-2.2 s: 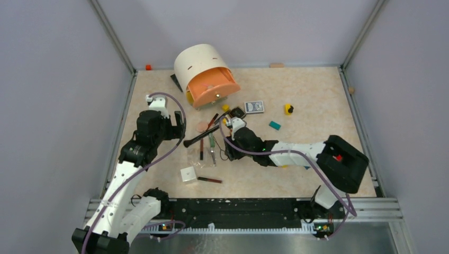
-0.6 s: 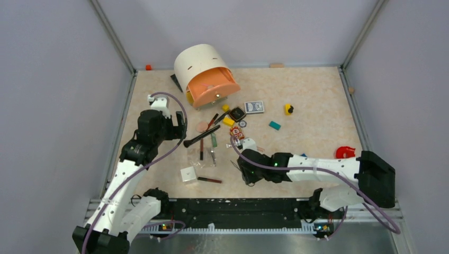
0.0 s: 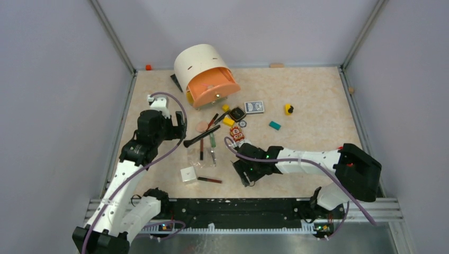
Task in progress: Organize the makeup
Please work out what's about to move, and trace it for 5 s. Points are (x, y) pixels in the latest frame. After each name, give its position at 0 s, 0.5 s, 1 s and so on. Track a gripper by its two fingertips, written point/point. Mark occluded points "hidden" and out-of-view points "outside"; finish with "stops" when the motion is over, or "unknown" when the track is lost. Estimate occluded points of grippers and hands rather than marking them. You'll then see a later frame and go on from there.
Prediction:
black wire loop tool: (243, 174) (243, 174) hidden hidden hidden (193, 192) (193, 192) hidden hidden hidden hidden
robot's left gripper: (164, 126)/(185, 126) (164, 126)/(184, 126) (163, 126)/(184, 126) (163, 126)/(184, 126) (164, 126)/(185, 126) (180, 126)/(197, 126) (180, 133)/(197, 132) (152, 122)/(174, 118) (142, 130)/(164, 125) stops
robot's right gripper: (244, 182)/(256, 174) (244, 184)/(255, 176) (246, 184)/(255, 177) (246, 183)/(250, 181) (247, 183)/(250, 180) (250, 181)/(253, 178) (242, 182)/(246, 178) (198, 197)/(201, 191) (200, 198)/(203, 192) (202, 196)/(205, 190) (203, 196)/(203, 195)

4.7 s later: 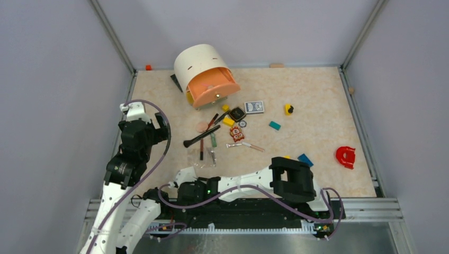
black wire loop tool: hidden hidden (197, 192) (197, 192) hidden hidden hidden hidden hidden (219, 103) (212, 81)
robot's right gripper: (202, 196)/(204, 191) (203, 196)/(203, 195) (212, 190)/(212, 189) (209, 193)/(212, 187) (206, 198)/(209, 191) (209, 196)/(211, 191) (209, 196)/(209, 196) (212, 192)/(212, 191) (229, 165)/(229, 164) (237, 109)/(237, 108) (228, 77)/(228, 77)

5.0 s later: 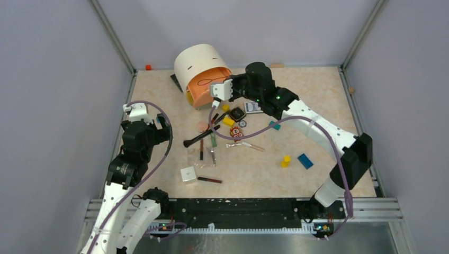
clear plastic packet: (196, 157) (196, 157) (196, 157) (196, 157) (196, 157) (196, 157) (196, 157) (198, 158) (200, 158) (206, 160) (209, 162)
robot's left gripper: (145, 129)/(167, 125) (145, 129)/(167, 125) (145, 129)/(168, 125) (146, 129)/(168, 125) (150, 129)/(172, 126) (169, 131)/(187, 128) (180, 141)/(197, 137) (191, 141)/(204, 139) (205, 153)/(214, 152) (215, 155)/(223, 155) (216, 150)/(229, 151)
robot's right gripper: (229, 77)/(229, 76) (218, 77)/(218, 76) (218, 70)/(217, 65) (232, 63)/(244, 51) (250, 124)/(262, 120) (256, 149)/(267, 149) (256, 155)/(267, 154) (256, 154)/(267, 153) (256, 154)/(267, 153) (257, 154)/(268, 153) (261, 152)/(272, 151)

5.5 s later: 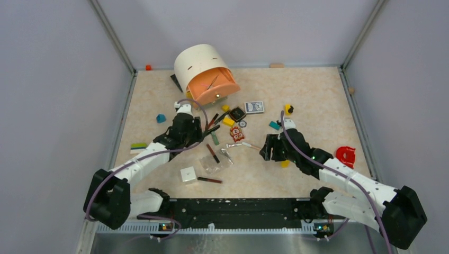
black wire loop tool: (209, 85) (210, 82) (210, 78) (209, 76) stops
large black makeup brush: (201, 136) (201, 136) (201, 136) (201, 136) (201, 136) (201, 136) (200, 135) (196, 131) (193, 128) (188, 122) (179, 102)
red lip pencil with black cap: (212, 121) (212, 121) (212, 121) (211, 122) (209, 122) (208, 124) (208, 125) hidden (164, 121) (163, 121) hidden
short black makeup pen: (222, 116) (222, 116) (222, 116) (222, 116) (222, 116) (222, 116) (221, 114) (216, 107) stops
robot's left gripper: (189, 134)/(202, 133) (192, 132)/(204, 133) (193, 128)/(206, 130) (194, 125)/(207, 126) (196, 127)/(203, 127) (195, 127)/(198, 127) (192, 131)/(203, 131) (196, 133)/(198, 133) (194, 127)/(196, 127) (189, 126)/(191, 126) (180, 93)/(183, 93)

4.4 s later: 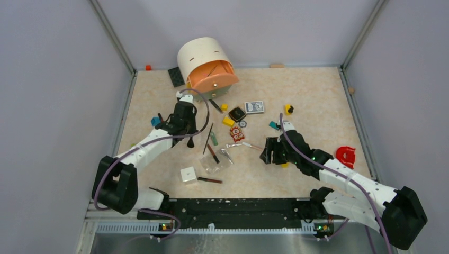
large black makeup brush: (191, 127) (179, 102) hidden hidden hidden hidden hidden hidden (213, 69) stops
robot's left gripper: (191, 126)/(193, 126) (179, 102)/(181, 102) (207, 83)/(209, 85) (217, 63)/(218, 65) (215, 70)/(216, 72) (213, 64)/(215, 71) (211, 57)/(217, 70) (192, 49)/(214, 63) (175, 97)/(197, 103) (163, 105)/(185, 109) (147, 108)/(172, 108)
robot's right gripper: (261, 156)/(272, 154) (261, 156)/(272, 154) (263, 156)/(274, 155) (265, 157)/(276, 156) (266, 158)/(277, 156) (266, 159)/(277, 157) (266, 158)/(277, 157) (252, 124)/(264, 124) (245, 72)/(254, 76) (234, 59)/(240, 63) (232, 62)/(236, 66)

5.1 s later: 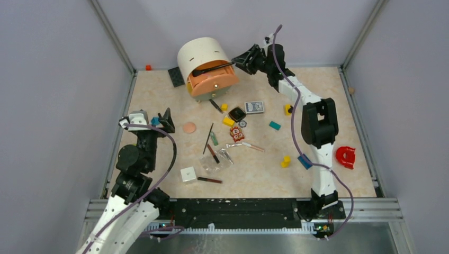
robot's left gripper: (144, 109)/(169, 108) (137, 112)/(162, 107) (137, 112)/(162, 108) (137, 112)/(162, 108) (137, 111)/(162, 108) (138, 112)/(163, 108) (139, 112)/(164, 108) (141, 111)/(166, 108) (178, 126)/(196, 125) (184, 143)/(198, 139) (177, 135)/(187, 128)
robot's right gripper: (232, 61)/(235, 65) (231, 59)/(233, 63) (231, 61)/(232, 64) (230, 62)/(231, 62) (233, 65)/(233, 65) (227, 64)/(228, 64) (224, 65)/(225, 65) (228, 60)/(235, 60) (254, 81)/(262, 81) (265, 108)/(272, 108) (265, 113)/(272, 113)

